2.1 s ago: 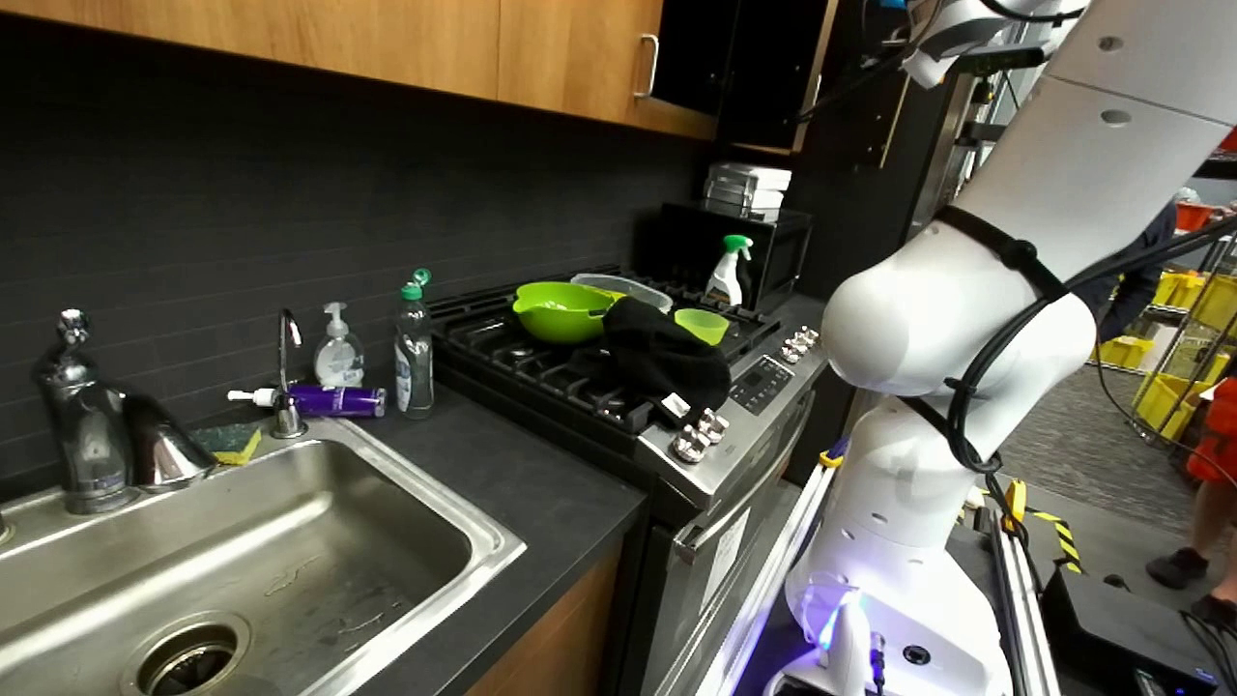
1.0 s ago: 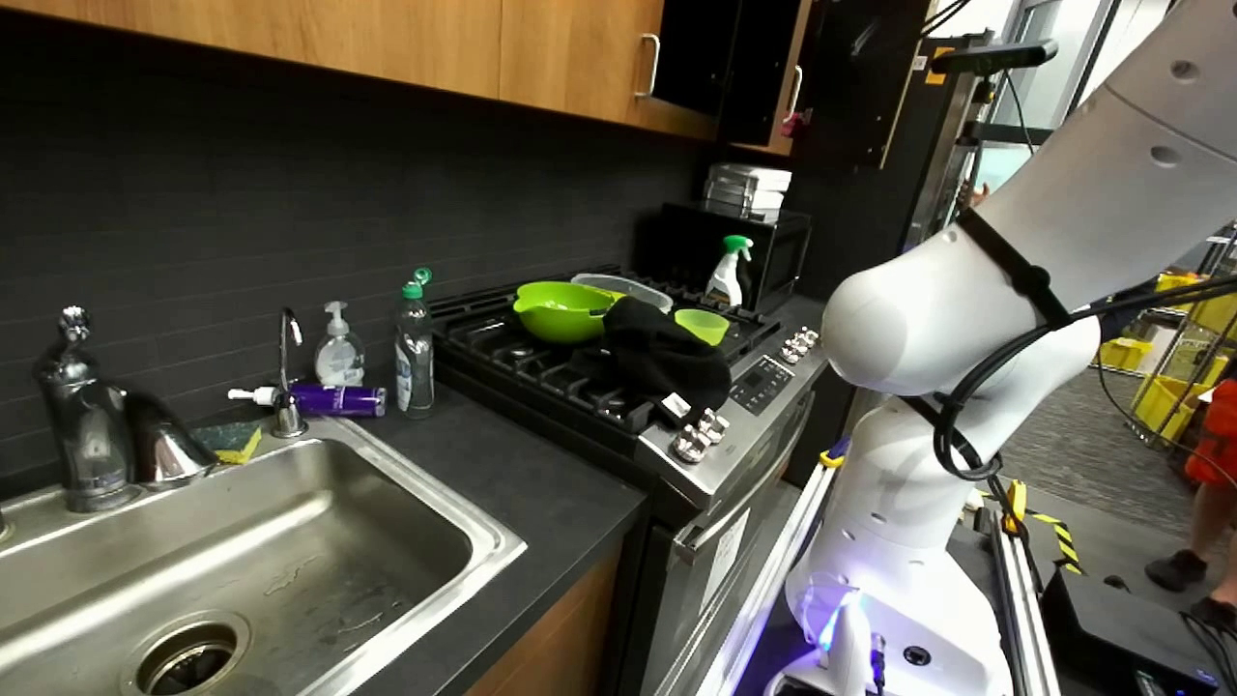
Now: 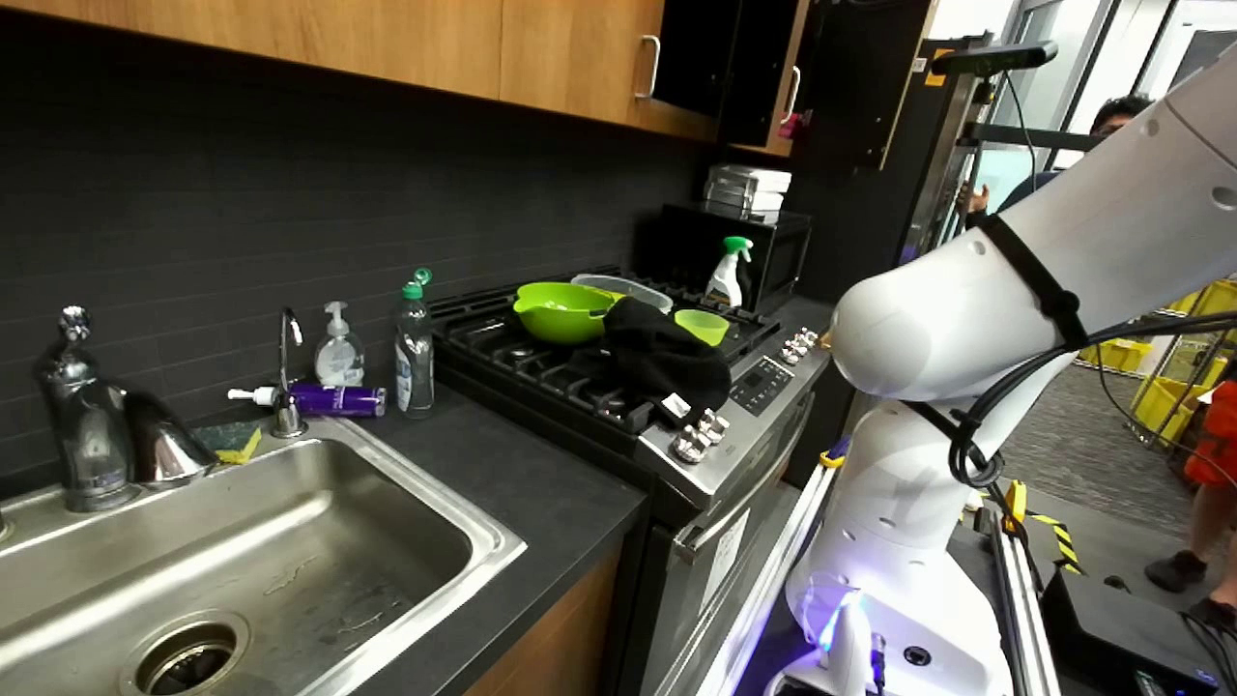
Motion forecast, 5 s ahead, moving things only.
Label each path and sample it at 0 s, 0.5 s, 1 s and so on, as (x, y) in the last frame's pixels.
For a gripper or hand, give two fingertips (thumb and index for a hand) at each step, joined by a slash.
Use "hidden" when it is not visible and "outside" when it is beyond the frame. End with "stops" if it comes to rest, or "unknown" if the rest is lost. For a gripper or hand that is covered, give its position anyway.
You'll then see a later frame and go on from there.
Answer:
human hand: (984, 188)/(968, 186) (984, 188)/(968, 186) (984, 189)/(968, 186) (996, 191)/(978, 179) (999, 191)/(980, 178) (1003, 191)/(986, 179) (1017, 186)/(1005, 175) (1020, 177)/(1008, 167) (1024, 167)/(1010, 159) (1014, 164)/(1001, 157) (999, 163)/(987, 158)
gripper: outside outside outside (755, 52)/(743, 62) (744, 118)/(740, 105) (742, 142)/(737, 112) (733, 177)/(717, 151) (745, 186)/(721, 166) stops

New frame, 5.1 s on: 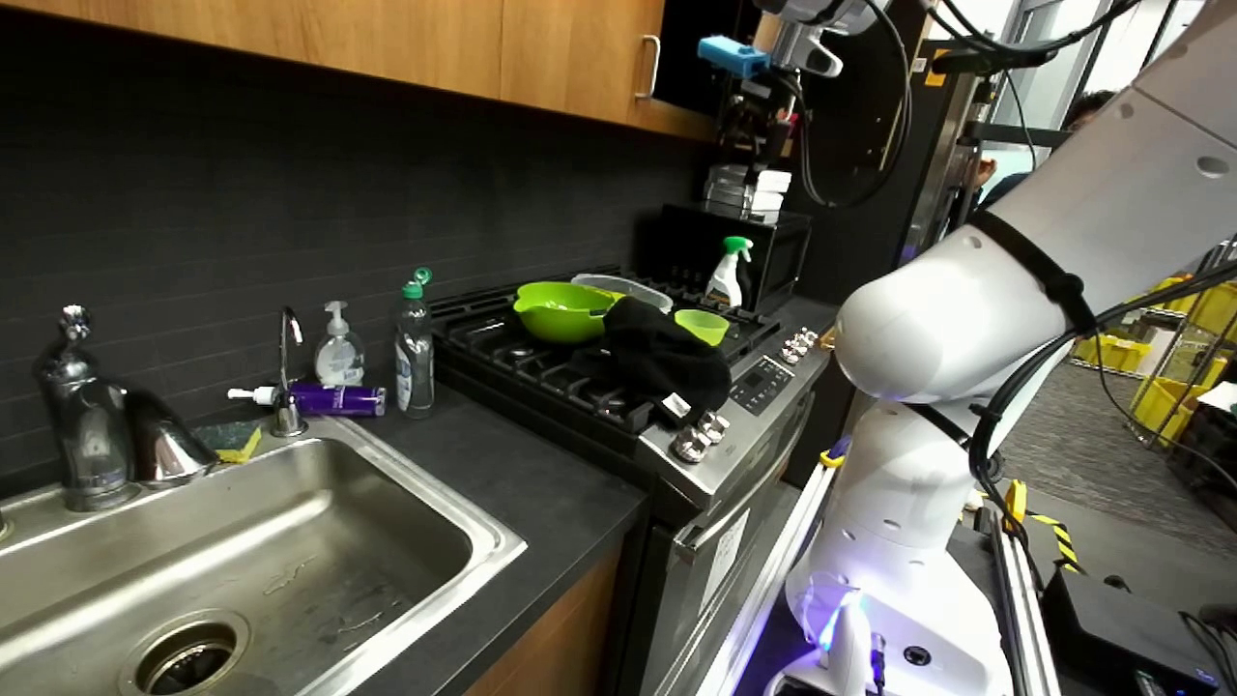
wooden cabinet door: (765, 70) (765, 70) (765, 70) (765, 70) (766, 70) (767, 70) (772, 70) (779, 70) (787, 70) (796, 70) (805, 72)
gripper: (747, 185)/(722, 165) (746, 172)/(728, 146) (745, 165)/(734, 132) (746, 153)/(739, 116) (753, 137)/(747, 100) (767, 139)/(763, 102) (779, 140)/(775, 104) (796, 144)/(793, 108) (810, 147)/(809, 111) (827, 151)/(827, 115) (848, 154)/(849, 119)

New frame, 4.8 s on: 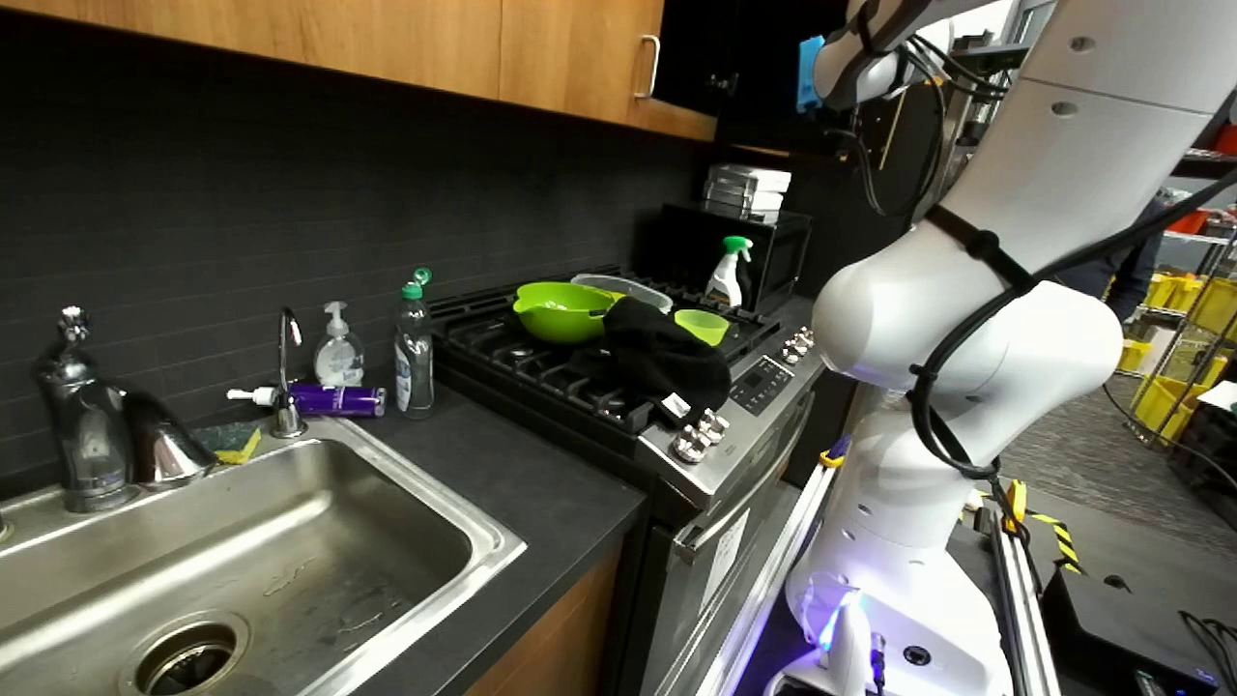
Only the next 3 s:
gripper: (841, 153)/(842, 117) (855, 156)/(857, 120) (863, 158)/(866, 122) (838, 163)/(838, 131) (829, 149)/(829, 123) (800, 145)/(791, 130) (780, 163)/(759, 153)

